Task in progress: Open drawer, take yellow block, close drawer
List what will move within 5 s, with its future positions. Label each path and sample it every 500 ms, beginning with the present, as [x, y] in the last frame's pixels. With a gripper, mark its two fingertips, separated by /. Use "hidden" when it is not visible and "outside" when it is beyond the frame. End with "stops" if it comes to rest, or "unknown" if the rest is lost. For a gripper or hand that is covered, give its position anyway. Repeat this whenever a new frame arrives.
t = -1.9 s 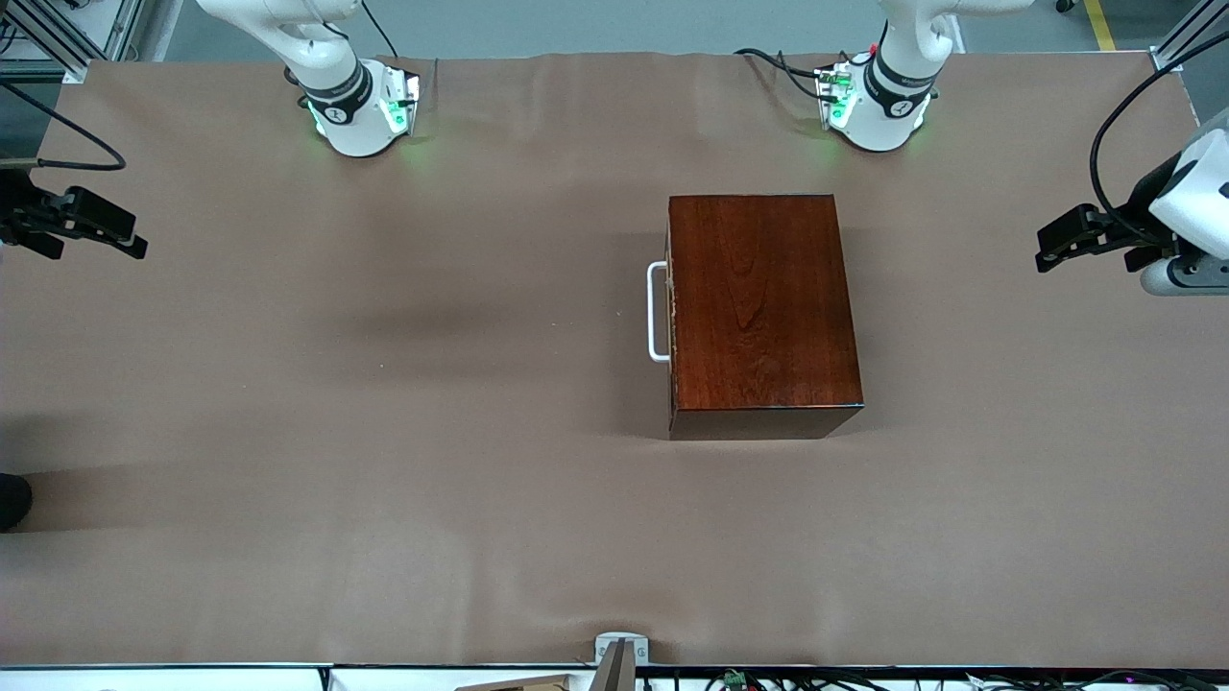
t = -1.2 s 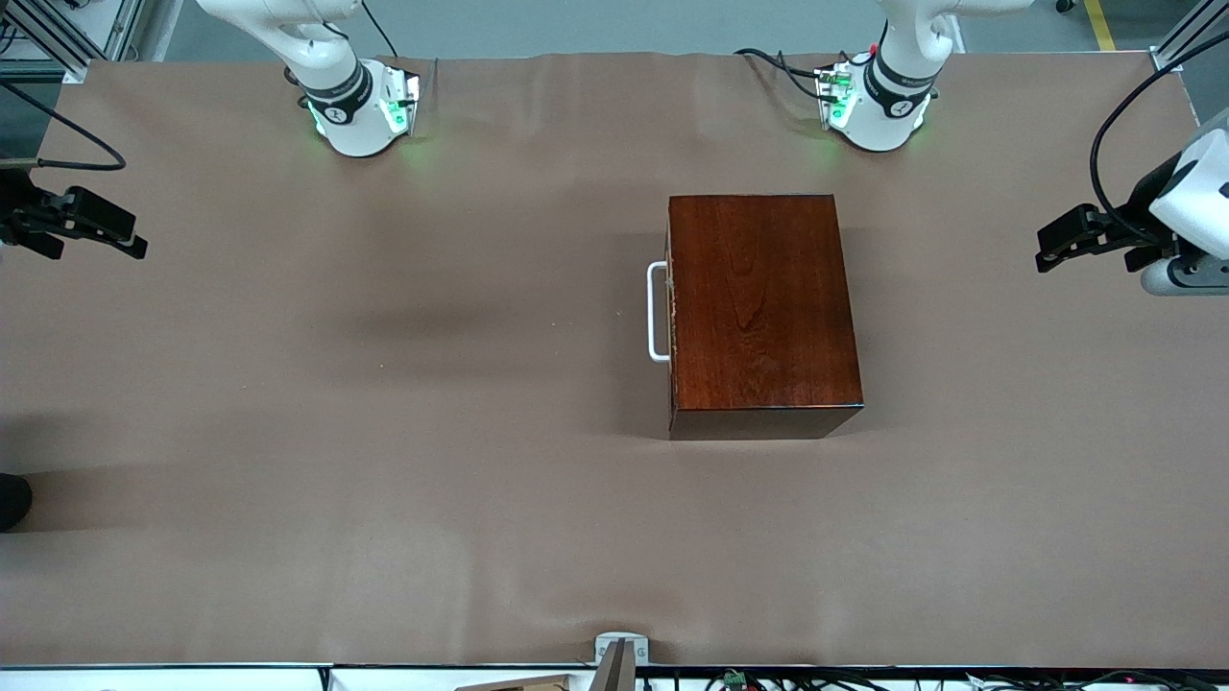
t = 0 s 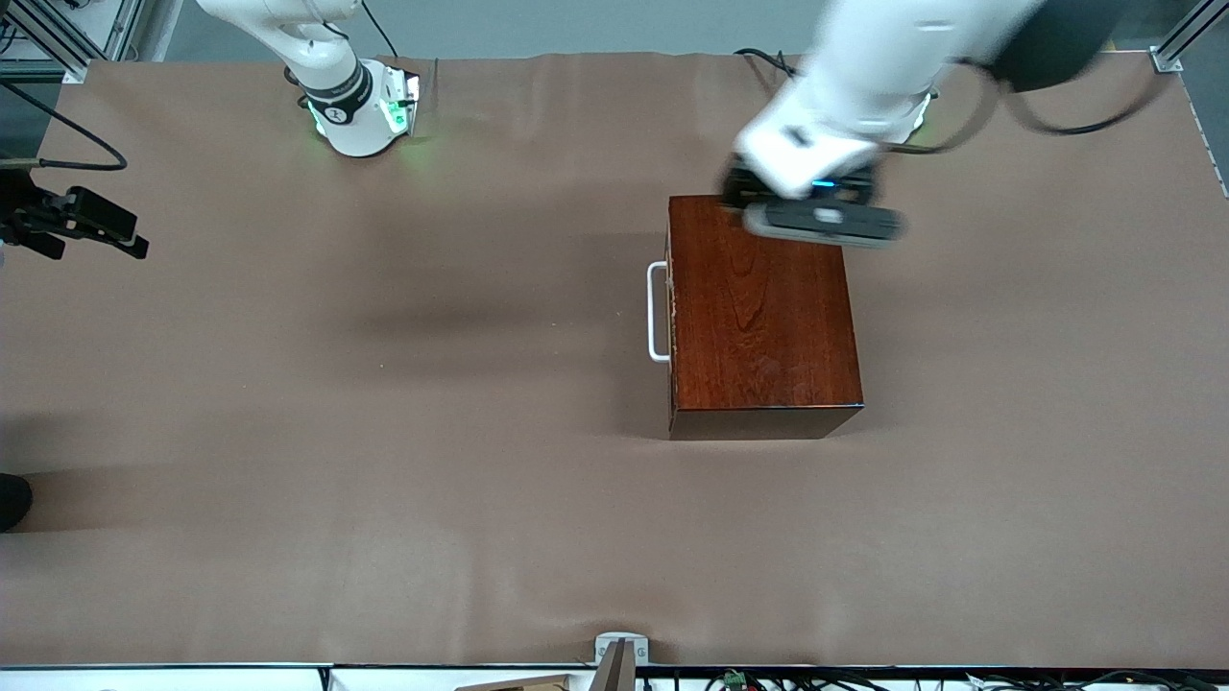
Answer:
wooden drawer with white handle: [749, 313] [749, 313] [749, 313] [749, 313] [749, 313] [749, 313] [742, 313] [712, 313] [696, 313] stops
robot's left gripper: [731, 220]/[807, 228] [573, 207]/[640, 208] [570, 255]/[629, 245] [583, 293]/[637, 284] [592, 300]/[645, 293] [601, 305]/[652, 298] [597, 304]/[648, 298] [564, 299]/[616, 297] [546, 293]/[599, 292] [550, 301]/[603, 299] [546, 309]/[599, 309]
robot's right gripper: [66, 252]/[143, 251] [60, 251]/[137, 252] [31, 256]/[109, 261] [10, 260]/[92, 268] [22, 264]/[105, 270] [58, 301]/[135, 307] [80, 303]/[150, 315] [125, 319]/[184, 340] [182, 317]/[229, 352] [229, 328]/[273, 367] [293, 339]/[324, 391]

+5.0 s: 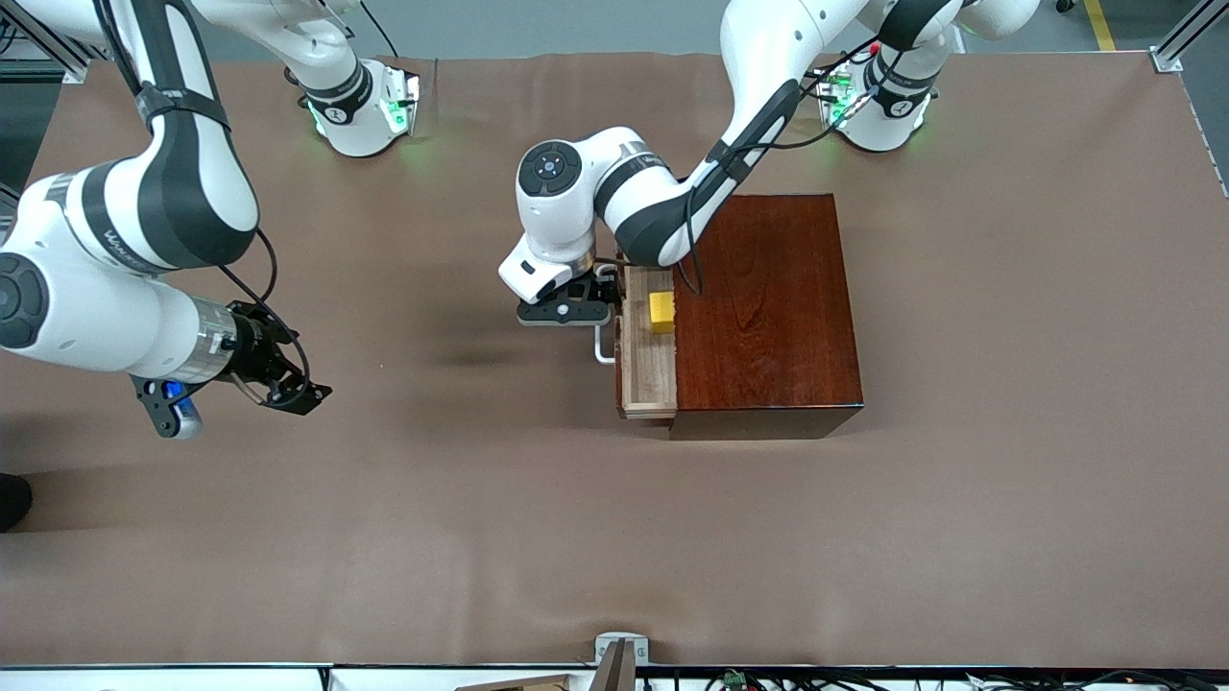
wooden drawer with white handle: [695, 313] [680, 313] [669, 313] [659, 313] stops
yellow block: [664, 309] [649, 309] [639, 309] [630, 310] stops
robot's left gripper: [546, 309]/[599, 309] [529, 304]/[583, 306] [513, 298]/[567, 304] [508, 297]/[563, 300] [477, 244]/[536, 246] [579, 240]/[647, 235] [762, 241]/[840, 251] [913, 244]/[994, 257] [985, 254]/[1067, 261] [1018, 261]/[1100, 270] [1021, 261]/[1104, 270]
robot's right gripper: [294, 339]/[324, 391] [244, 346]/[261, 404] [235, 344]/[252, 402] [280, 338]/[295, 398] [317, 334]/[330, 396] [400, 325]/[407, 388] [521, 312]/[526, 371] [574, 303]/[578, 359] [603, 281]/[607, 335] [615, 289]/[622, 340] [624, 286]/[634, 335]

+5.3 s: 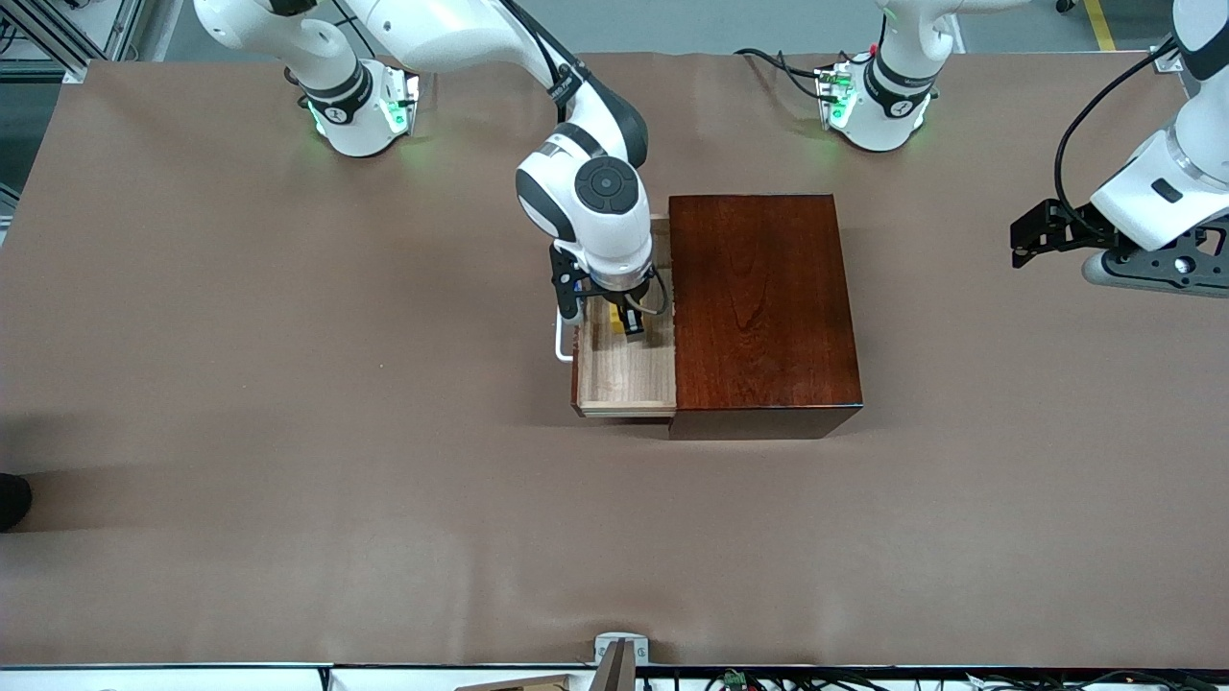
yellow block: [626, 311] [623, 315] [585, 303] [505, 298] [413, 301] [321, 304] [255, 321] [229, 343] [237, 374] [254, 410] [257, 441]
robot's left gripper: [1019, 262]/[1101, 271] [1024, 264]/[1107, 272] [1027, 273]/[1111, 278] [1016, 272]/[1097, 278] [965, 263]/[1046, 276] [810, 221]/[882, 253] [615, 183]/[654, 236] [519, 218]/[523, 272] [544, 267]/[538, 318] [564, 284]/[561, 336] [579, 288]/[578, 340]
robot's right gripper: [625, 297]/[633, 334] [630, 310]/[636, 339] [594, 284]/[602, 316] [513, 280]/[529, 312] [413, 286]/[437, 313] [315, 294]/[345, 313] [249, 311]/[283, 319] [215, 341]/[251, 335] [226, 373]/[261, 364] [249, 410]/[281, 403] [246, 446]/[277, 441]

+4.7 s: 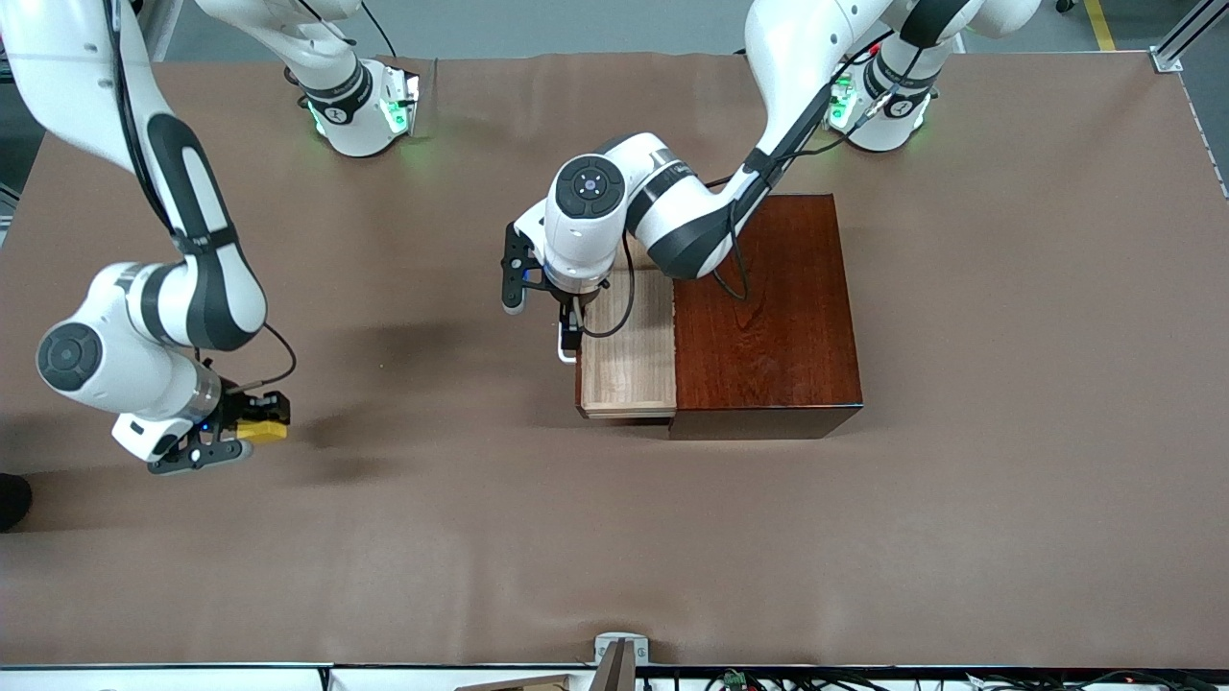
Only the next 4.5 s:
wooden drawer with white handle: [661, 313] [682, 313] [736, 313] [749, 313] stops
yellow block: [261, 426] [254, 453] [261, 453] stops
robot's left gripper: [569, 287]/[568, 339] [591, 287]/[590, 338] [646, 286]/[646, 338] [664, 289]/[665, 342] [632, 302]/[642, 352] [640, 278]/[681, 326] [800, 267]/[872, 307] [947, 267]/[1035, 293] [1023, 267]/[1112, 280] [1045, 262]/[1132, 268]
robot's right gripper: [252, 426]/[283, 420] [242, 455]/[273, 451] [251, 455]/[281, 452] [249, 452]/[285, 449] [238, 446]/[288, 443] [196, 416]/[251, 413] [153, 348]/[220, 347] [108, 300]/[180, 301] [78, 264]/[152, 264] [93, 252]/[169, 250]

